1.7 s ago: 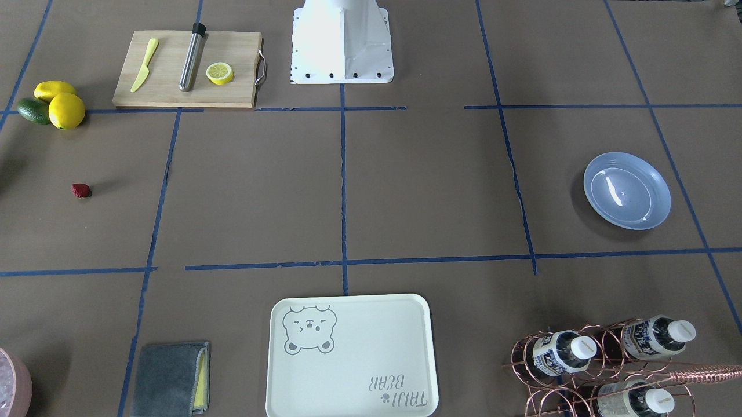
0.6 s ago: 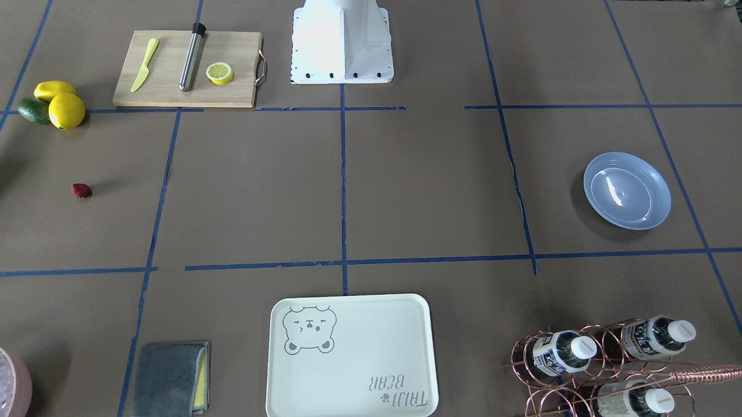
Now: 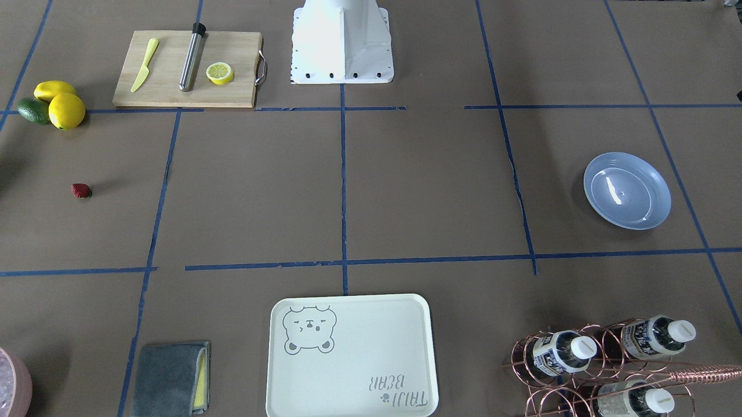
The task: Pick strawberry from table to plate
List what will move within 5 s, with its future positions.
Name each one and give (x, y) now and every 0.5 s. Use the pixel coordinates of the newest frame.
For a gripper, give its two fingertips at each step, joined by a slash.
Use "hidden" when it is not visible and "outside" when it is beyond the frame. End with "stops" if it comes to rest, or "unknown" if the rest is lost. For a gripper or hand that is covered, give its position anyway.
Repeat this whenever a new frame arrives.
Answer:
blue plate: (627, 190) (627, 190) (627, 190) (627, 190) (596, 189) (541, 187) (485, 185) (423, 179) (357, 172) (338, 169) (337, 168)
robot's left gripper: outside/(740, 101) outside/(714, 144) (708, 188)/(673, 181) (679, 194)/(648, 187) (666, 193)/(650, 190) (650, 195)/(648, 195) (556, 188)/(554, 187) (416, 172)/(415, 172) (386, 167)/(384, 167) (379, 162)/(377, 162) (389, 158)/(363, 155)

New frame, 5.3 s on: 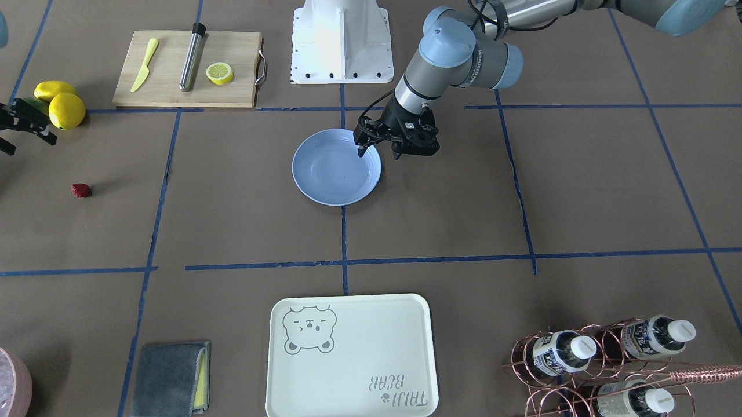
red strawberry: (81, 190) (81, 190) (81, 190) (85, 189) (109, 182) (133, 175) (212, 160) (288, 150) (306, 155) (324, 160) (332, 163)
robot's left gripper: (393, 156)/(361, 153) (395, 156)/(361, 153) (396, 156)/(363, 153) (396, 156)/(363, 153) (397, 156)/(363, 153) (398, 155)/(363, 152) (408, 140)/(372, 132) (439, 127)/(402, 116) (449, 127)/(412, 116) stops
robot's right gripper: (52, 142)/(13, 151) (98, 165)/(59, 171) (101, 182)/(62, 187) (98, 187)/(69, 190) (95, 189)/(82, 191) (119, 178)/(105, 181) (221, 159)/(209, 163) (331, 145)/(319, 147) (346, 154)/(334, 155) (341, 161)/(329, 161) (343, 164)/(330, 164)

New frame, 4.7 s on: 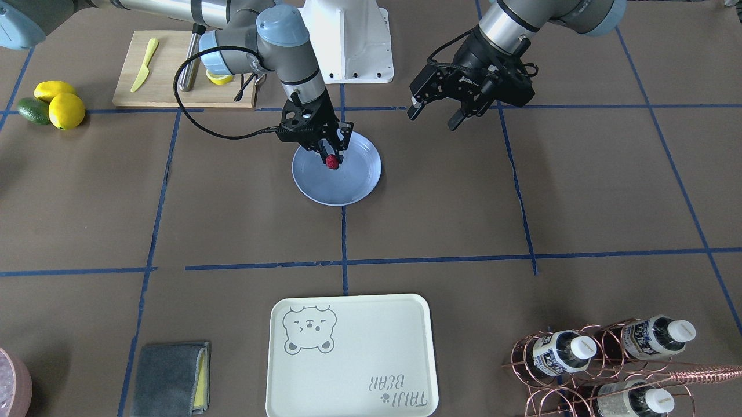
robot's left gripper: (448, 127)/(411, 117) (449, 128)/(412, 118) (450, 129)/(414, 119) (451, 129)/(414, 119) (451, 129)/(414, 120) (467, 133)/(430, 125) (550, 153)/(510, 143) (679, 153)/(631, 139) outside/(714, 126) outside/(722, 116) outside/(734, 125)
robot's right gripper: (341, 162)/(329, 163) (343, 165)/(331, 165) (342, 166)/(330, 166) (346, 165)/(327, 165) (355, 156)/(319, 157) (323, 126)/(285, 129) (217, 132)/(174, 134) (71, 139)/(20, 147) outside outside outside

